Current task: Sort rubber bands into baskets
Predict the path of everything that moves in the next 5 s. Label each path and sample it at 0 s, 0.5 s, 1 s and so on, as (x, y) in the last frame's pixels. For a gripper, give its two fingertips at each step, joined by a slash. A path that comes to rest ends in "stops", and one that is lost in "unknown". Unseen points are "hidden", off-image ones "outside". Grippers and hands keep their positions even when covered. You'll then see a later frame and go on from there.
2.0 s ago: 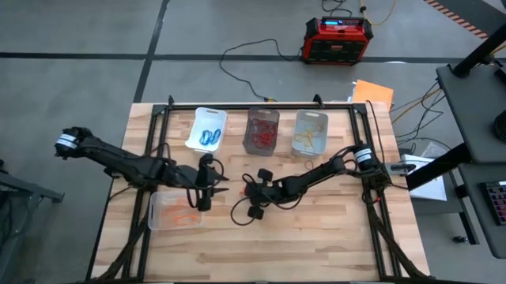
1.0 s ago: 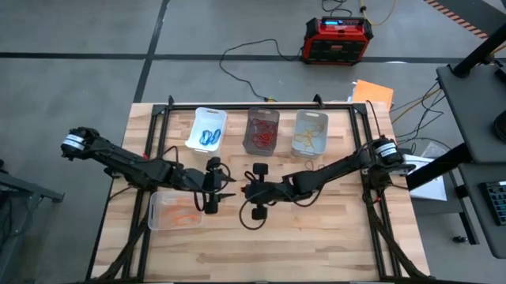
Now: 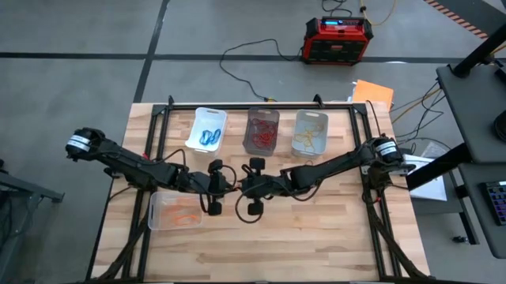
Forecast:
orange rubber band: (236, 189) (227, 196) hidden hidden hidden hidden hidden (179, 215) stops
robot's left gripper: (237, 190)/(237, 190) (227, 194)/(227, 194) (192, 201)/(192, 201) (171, 208)/(171, 208) (173, 208)/(173, 209) (174, 204)/(175, 212) (212, 191)/(211, 199) (214, 192)/(213, 198) (214, 191)/(213, 197) stops
robot's right gripper: (238, 188)/(238, 184) (239, 188)/(240, 177) (239, 187)/(240, 176) (240, 187)/(241, 176) (240, 187)/(241, 176) (245, 186)/(246, 175) (278, 180)/(282, 171) (302, 176)/(307, 169) (309, 171)/(317, 166) (308, 175)/(315, 170) (311, 175)/(311, 174)

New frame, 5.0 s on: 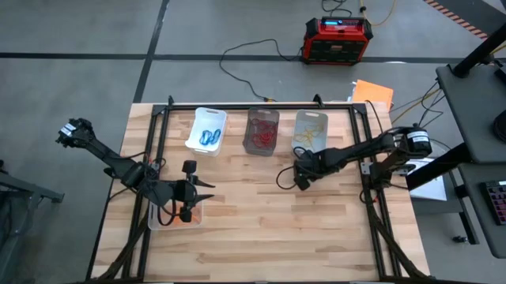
red rubber band: hidden hidden (276, 177) (261, 168) (260, 141) (259, 119) (259, 118) (260, 123) (262, 129) stops
robot's left gripper: (215, 188)/(214, 194) (218, 190)/(218, 196) (220, 187)/(220, 194) (225, 180)/(225, 188) (230, 178)/(231, 191) (230, 178)/(231, 190) (230, 177)/(231, 190) (230, 178)/(231, 190) (230, 178)/(231, 190) (220, 158)/(219, 170) (191, 150)/(190, 162)
robot's right gripper: (311, 175)/(311, 174) (304, 174)/(304, 174) (275, 173)/(275, 173) (261, 166)/(261, 166) (261, 140)/(261, 140) (266, 113)/(266, 113) (253, 107)/(253, 107) (253, 112)/(257, 109) (245, 139)/(249, 131) (265, 157)/(267, 148) (301, 151)/(302, 143)

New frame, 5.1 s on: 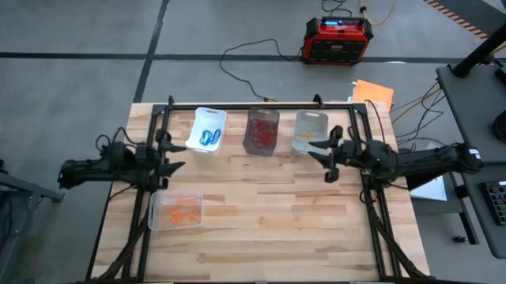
robot's left gripper: (188, 150)/(187, 162) (197, 159)/(196, 169) (201, 162)/(200, 172) (203, 163)/(201, 173) stops
robot's right gripper: (307, 151)/(308, 143) (328, 152)/(329, 147) (316, 161)/(316, 158) stops

